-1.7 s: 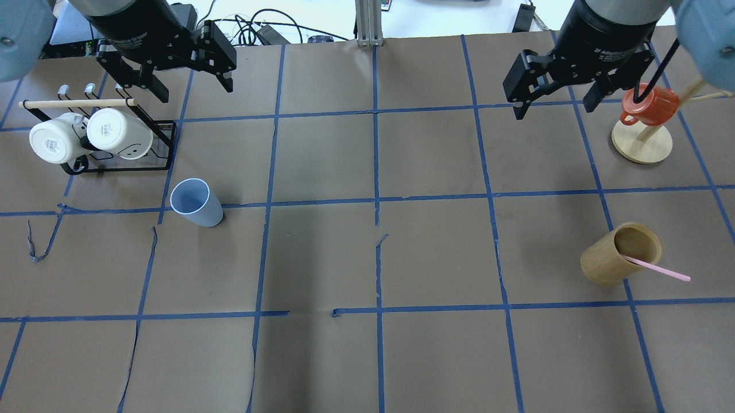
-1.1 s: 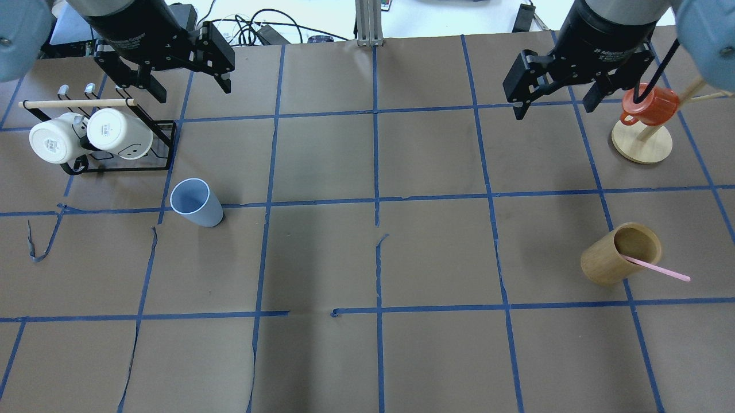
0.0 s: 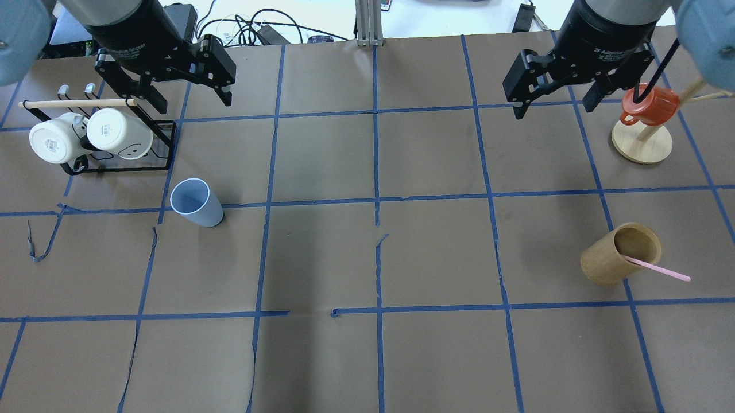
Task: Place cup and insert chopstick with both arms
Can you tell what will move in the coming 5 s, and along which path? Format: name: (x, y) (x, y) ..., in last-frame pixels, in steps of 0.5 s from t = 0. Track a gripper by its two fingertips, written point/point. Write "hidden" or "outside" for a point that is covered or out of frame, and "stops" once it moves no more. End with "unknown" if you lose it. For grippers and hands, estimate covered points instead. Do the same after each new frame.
light blue cup: (196, 203) (196, 203) (196, 203) (196, 203) (196, 203) (196, 203) (195, 203) (193, 203) (196, 199) (223, 186) (282, 169)
pink chopstick: (648, 265) (648, 265) (648, 265) (648, 265) (648, 265) (648, 265) (648, 265) (648, 265) (648, 265) (650, 263) (658, 251)
robot's left gripper: (168, 109)/(227, 101) (166, 110)/(226, 103) (160, 110)/(220, 103) (153, 121)/(214, 116) (157, 155)/(213, 150) (159, 163)/(207, 162) (176, 191)/(219, 191) (195, 199)/(220, 199) (207, 195)/(209, 195) (244, 175)/(246, 174) (312, 161)/(314, 160)
robot's right gripper: (519, 113)/(583, 107) (520, 112)/(584, 107) (545, 120)/(608, 116) (598, 164)/(662, 160) (635, 203)/(697, 202) (637, 245)/(696, 248) (638, 264)/(690, 267) (644, 272)/(678, 274) (651, 281)/(676, 282) (667, 284)/(674, 284) (681, 267)/(687, 268)

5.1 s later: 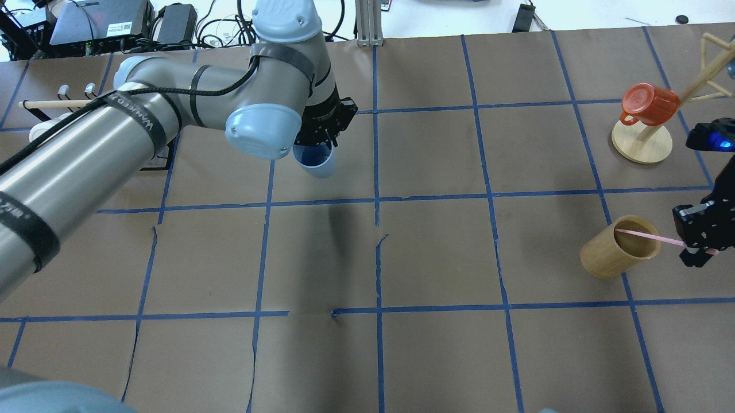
light blue cup: (315, 155) (353, 144) (366, 152) stops
pink chopstick: (664, 240) (689, 225) (697, 199) (666, 165) (632, 144) (544, 108) (475, 109) (393, 128) (370, 139) (367, 148) (365, 151)
robot's left gripper: (329, 145)/(331, 143) (368, 130)/(370, 129) (381, 143)/(383, 142) (373, 139)/(393, 127) (307, 109)/(350, 92) (200, 125)/(253, 112) (165, 166)/(222, 154) stops
robot's right gripper: (685, 262)/(691, 262) (726, 250)/(732, 250) outside (707, 189)/(713, 189) (649, 163)/(655, 162) (558, 128)/(564, 128) (439, 120)/(445, 120) (377, 142)/(383, 143) (362, 157)/(368, 158) stops

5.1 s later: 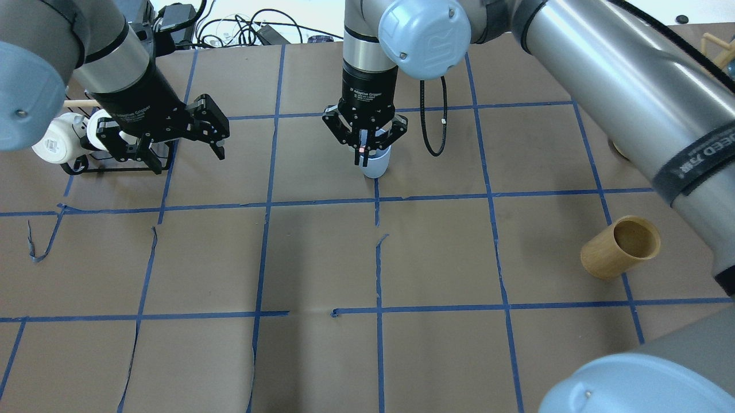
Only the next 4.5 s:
robot's right gripper: (360, 161)/(365, 162) (355, 153)/(372, 156) (384, 95)/(429, 103) (460, 77)/(518, 67) (497, 116)/(558, 101) (501, 104)/(562, 94) (511, 110)/(575, 103) stops

